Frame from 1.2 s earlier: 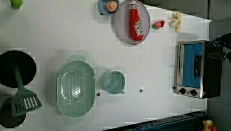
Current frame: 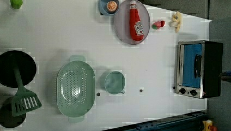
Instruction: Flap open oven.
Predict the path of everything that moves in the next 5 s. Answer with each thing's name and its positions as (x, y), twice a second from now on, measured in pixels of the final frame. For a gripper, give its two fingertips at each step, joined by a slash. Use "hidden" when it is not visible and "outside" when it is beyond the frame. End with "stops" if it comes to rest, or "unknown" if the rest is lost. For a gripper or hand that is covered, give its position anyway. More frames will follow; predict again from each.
blue oven door with black handle: (192, 66) (192, 66) (192, 66) (192, 66) (192, 66) (192, 66) (190, 66) (182, 65) (175, 65) (174, 65) (172, 65)
robot gripper: (219, 76)/(221, 78) (213, 76)/(215, 78) (208, 75)/(210, 77) (204, 72)/(205, 73) (200, 68)/(201, 69) (197, 67)/(199, 69) (191, 66)/(193, 68) (177, 65)/(178, 67) (166, 64)/(168, 65) (165, 59)/(167, 61) (171, 53)/(173, 56)

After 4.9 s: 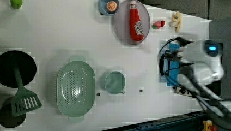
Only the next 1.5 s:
robot gripper: (164, 55)/(166, 58) (191, 48)/(193, 50) (200, 68)/(202, 71) (214, 68)/(217, 72)

